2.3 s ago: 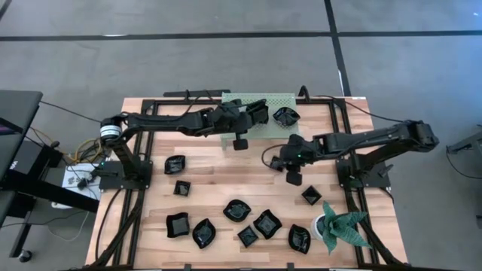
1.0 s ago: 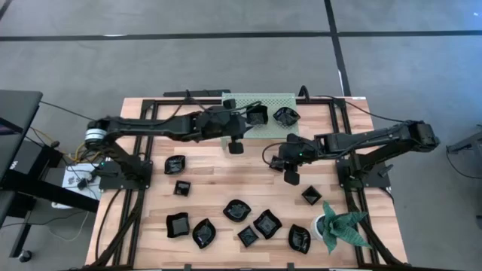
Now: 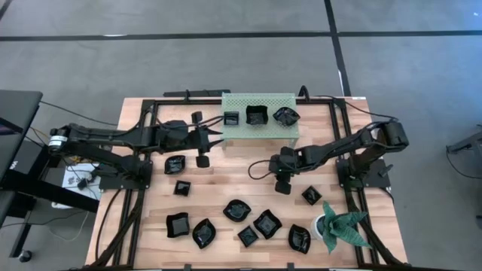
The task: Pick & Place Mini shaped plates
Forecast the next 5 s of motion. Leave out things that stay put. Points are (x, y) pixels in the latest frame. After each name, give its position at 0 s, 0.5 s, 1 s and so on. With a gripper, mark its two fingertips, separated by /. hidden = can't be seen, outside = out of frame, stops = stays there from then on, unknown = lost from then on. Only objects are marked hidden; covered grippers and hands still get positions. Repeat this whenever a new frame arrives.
small black square plate: (277, 164) (277, 164) (277, 164) (277, 164) (274, 163) (264, 164) (249, 180) (248, 178) stops
robot's left gripper: (223, 134)/(224, 139) (224, 134)/(224, 140) (224, 134)/(225, 139) (224, 134)/(225, 139) (224, 134)/(225, 139) (230, 176)/(228, 181) (239, 180)/(238, 185) (243, 179)/(241, 184) (243, 181)/(241, 186) (243, 177)/(242, 182) (242, 180)/(242, 180)
robot's right gripper: (275, 177)/(275, 172) (275, 174)/(275, 169) (276, 171)/(276, 167) (277, 171)/(278, 166) (275, 168)/(275, 167) (265, 168)/(265, 167) (251, 186)/(251, 186) (251, 184)/(251, 183) (251, 183)/(251, 183) (249, 181)/(249, 181) (248, 179)/(248, 179)

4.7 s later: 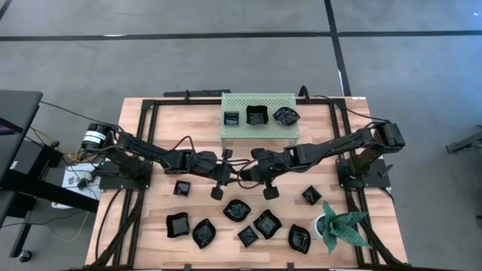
small black square plate: (246, 175) (245, 179) (240, 171) (233, 148) (231, 132) (228, 117) stops
robot's left gripper: (243, 178)/(242, 181) (242, 181)/(242, 181) (236, 187)/(236, 188) (227, 133)/(227, 134) (230, 119)/(230, 119) (230, 118)/(230, 118) (229, 117)/(230, 119) (229, 117)/(231, 121) (237, 136)/(239, 142) (238, 143)/(239, 148) (238, 143)/(239, 148)
robot's right gripper: (249, 179)/(249, 179) (247, 179)/(246, 176) (249, 180)/(248, 175) (250, 180)/(249, 175) (251, 180)/(249, 175) (251, 180)/(250, 175) (251, 180)/(250, 175) (251, 180)/(250, 175) (251, 178)/(250, 173) (276, 184)/(278, 179) (294, 201)/(298, 198)

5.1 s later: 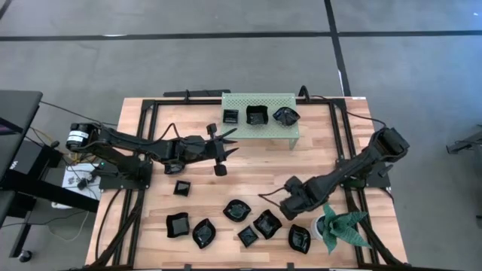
small black square plate: hidden hidden hidden hidden (276, 199) (258, 197) (248, 190) (245, 187) (241, 188) (235, 188) (231, 154)
robot's left gripper: (238, 143)/(239, 148) (238, 143)/(239, 148) (238, 143)/(239, 148) (238, 143)/(239, 148) (241, 155)/(241, 161) (238, 188)/(235, 193) (241, 192)/(239, 195) (243, 190)/(241, 193) (242, 191)/(242, 191) (236, 197)/(236, 197) (227, 158)/(227, 158)
robot's right gripper: (296, 202)/(299, 199) (301, 204)/(305, 201) (306, 200)/(310, 197) (306, 199)/(307, 198) (290, 201)/(290, 201) (256, 206)/(256, 205) (250, 195)/(250, 195) (248, 193)/(248, 193) (247, 192)/(247, 190) (247, 193)/(245, 188) (266, 181)/(265, 176)

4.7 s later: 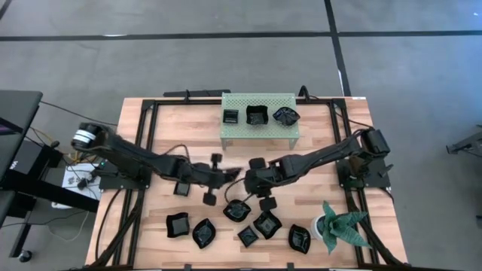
small black square plate: (234, 173) (228, 136) (226, 113) (228, 112) (229, 113) stops
robot's left gripper: (233, 181)/(233, 181) (222, 134)/(222, 135) (230, 116)/(231, 116) (232, 117)/(232, 117) (232, 116)/(232, 116) (232, 116)/(232, 117) (231, 115)/(233, 118) (237, 130)/(238, 134) (214, 164)/(215, 168) (183, 166)/(185, 169) (182, 168)/(184, 171)
robot's right gripper: (253, 190)/(251, 185) (264, 174)/(262, 168) (270, 149)/(271, 143) (270, 154)/(270, 149) (270, 155)/(270, 149) (270, 154)/(270, 149) (270, 154)/(270, 149) (270, 154)/(270, 149) (269, 155)/(270, 150) (268, 162)/(268, 156) (268, 163)/(268, 158)

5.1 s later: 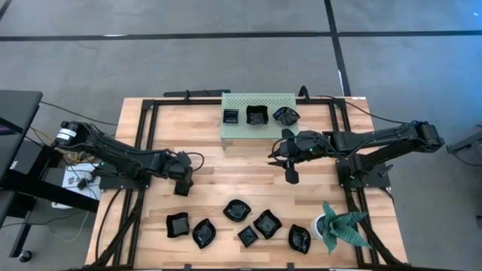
black leaf-shaped plate: hidden hidden hidden hidden (218, 187) (224, 196) (224, 194) (225, 192) (233, 188) (240, 185) hidden
robot's left gripper: (183, 169)/(184, 172) (187, 170)/(189, 173) (180, 170)/(182, 173) (196, 174)/(196, 174) (214, 200)/(214, 200) (215, 202)/(215, 202) (216, 201)/(216, 201) (219, 195)/(218, 197) (224, 191)/(223, 195) (226, 187)/(225, 192) (226, 187)/(225, 192)
robot's right gripper: (268, 163)/(268, 158) (268, 163)/(267, 157) (268, 163)/(267, 157) (256, 166)/(255, 160) (243, 180)/(241, 174) (237, 199)/(233, 194) (232, 199)/(230, 197) (232, 198)/(232, 198) (235, 193)/(235, 193) (250, 174)/(250, 174) (270, 129)/(270, 129)

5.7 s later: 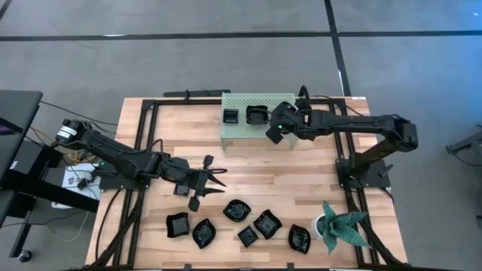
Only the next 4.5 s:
robot's left gripper: (226, 187)/(225, 191) (226, 187)/(225, 191) (226, 187)/(225, 192) (226, 187)/(225, 192) (226, 187)/(225, 192) (224, 189)/(223, 194) (223, 190)/(222, 194) (226, 183)/(225, 187) (228, 176)/(227, 181) (228, 176)/(227, 181)
robot's right gripper: (280, 115)/(280, 115) (279, 117)/(280, 116) (276, 121)/(278, 119) (277, 118)/(280, 116) (278, 125)/(280, 122) (271, 157)/(272, 154) (271, 194)/(272, 191) (275, 213)/(277, 210) (274, 217)/(275, 214) (272, 220)/(273, 217)

